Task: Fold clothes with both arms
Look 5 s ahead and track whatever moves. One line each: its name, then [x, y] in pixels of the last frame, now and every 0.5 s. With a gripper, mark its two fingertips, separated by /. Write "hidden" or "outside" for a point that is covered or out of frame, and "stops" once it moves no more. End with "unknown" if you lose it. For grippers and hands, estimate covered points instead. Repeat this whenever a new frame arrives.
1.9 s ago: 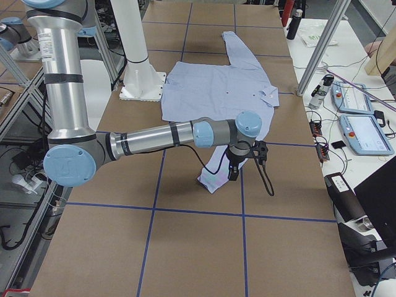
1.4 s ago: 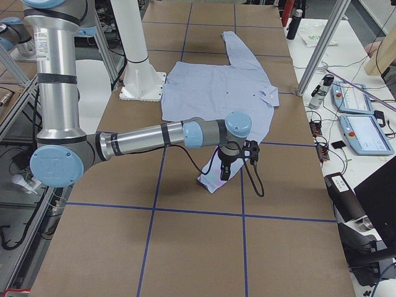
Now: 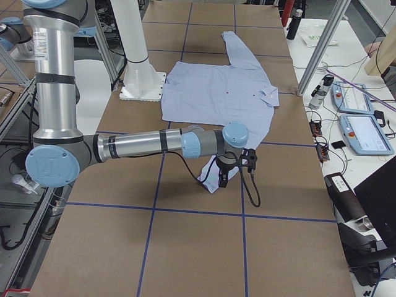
robot's right gripper: [222, 165]/[220, 184] [219, 171]/[213, 188] [219, 175]/[210, 190] [215, 179]/[207, 194] [215, 181]/[208, 195] [217, 182]/[210, 195] [216, 182]/[209, 194] [214, 183]/[209, 192] [210, 184]/[210, 184] [212, 173]/[212, 173] [233, 143]/[233, 143]

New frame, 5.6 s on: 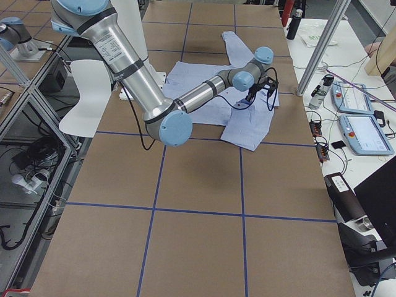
robot's left gripper: outside outside outside outside outside outside/[234, 4] [236, 13]/[234, 17] [234, 25]/[234, 29] [232, 29]/[232, 33] stops
robot's right gripper: [249, 104]/[249, 104] [253, 81]/[253, 81] [251, 69]/[250, 69] [247, 66]/[247, 66] [247, 64]/[246, 66] [250, 54]/[244, 65] [250, 53]/[243, 64] [249, 56]/[242, 67] [248, 56]/[241, 67] [248, 56]/[241, 67] [249, 60]/[242, 71]

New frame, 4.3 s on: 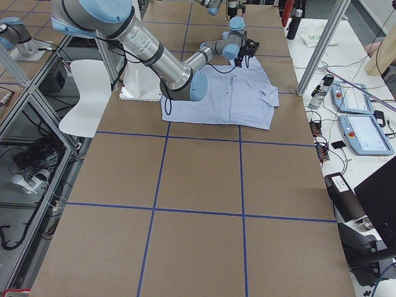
robot's left gripper: [232, 30]/[232, 33] [232, 31]/[232, 34] [232, 31]/[232, 34] [232, 32]/[232, 34] [233, 34]/[233, 34] [243, 35]/[243, 35] [248, 47]/[248, 47] [249, 65]/[249, 65] [248, 81]/[248, 81] [245, 89]/[245, 89] [239, 87]/[246, 86]
robot's right gripper: [248, 56]/[241, 67] [248, 58]/[241, 69] [253, 65]/[245, 77] [255, 73]/[246, 85] [256, 80]/[248, 92] [258, 92]/[250, 105] [256, 115]/[250, 130] [249, 134]/[245, 150] [246, 141]/[242, 157] [246, 142]/[242, 158] [245, 137]/[240, 153]

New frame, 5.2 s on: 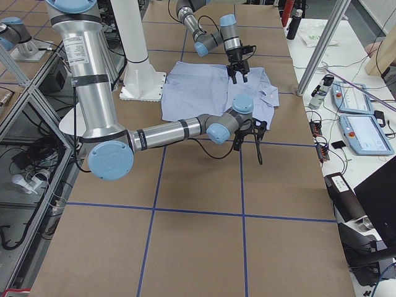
robot's left gripper: [234, 82]/[243, 81] [225, 64]/[230, 64] [221, 55]/[223, 56] [219, 53]/[221, 54] [219, 53]/[221, 53] [219, 53]/[221, 53] [219, 53]/[221, 53] [219, 53]/[221, 53] [219, 53]/[221, 53] [216, 50]/[219, 51] [199, 49]/[203, 51]
robot's right gripper: [242, 129]/[236, 144] [220, 106]/[212, 119] [188, 104]/[179, 115] [173, 111]/[163, 121] [171, 113]/[162, 121] [171, 113]/[162, 121] [169, 113]/[160, 121] [168, 115]/[160, 122] [166, 117]/[163, 120] [164, 117]/[164, 117] [164, 115]/[164, 115]

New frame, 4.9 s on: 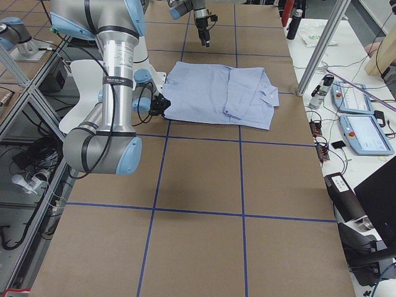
light blue long-sleeved shirt: [219, 95] [219, 95] [219, 95] [219, 95] [218, 94] [217, 94] [216, 93] [219, 93] [226, 94] [234, 95] [237, 96]
robot's left gripper: [203, 47]/[207, 48] [184, 57]/[188, 60] [178, 60]/[182, 63] [177, 62]/[180, 64] [179, 63]/[179, 63] [176, 62]/[176, 62] [172, 56]/[172, 56] [177, 48]/[177, 48] [197, 46]/[197, 46] [218, 42]/[218, 42] [234, 45]/[235, 45]
robot's right gripper: [164, 116]/[164, 116] [164, 114]/[163, 114] [163, 114]/[163, 114] [163, 114]/[163, 114] [163, 114]/[163, 114] [162, 113]/[162, 113] [160, 112]/[160, 112] [171, 109]/[170, 109] [192, 96]/[192, 96] [213, 91]/[213, 91] [230, 98]/[229, 98]

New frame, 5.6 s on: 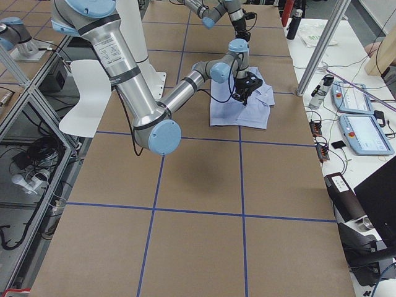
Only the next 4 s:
robot's left gripper: [247, 48]/[247, 48] [254, 56]/[254, 56] [261, 61]/[261, 61] [261, 58]/[265, 59] [258, 53]/[264, 54] [256, 51]/[261, 52] stops
robot's right gripper: [244, 104]/[244, 105] [252, 113]/[252, 113] [257, 119]/[256, 120] [266, 111]/[258, 118] [256, 106]/[245, 116] [228, 113]/[218, 124] [219, 116]/[210, 126] [216, 120]/[212, 124] [206, 115]/[206, 115]

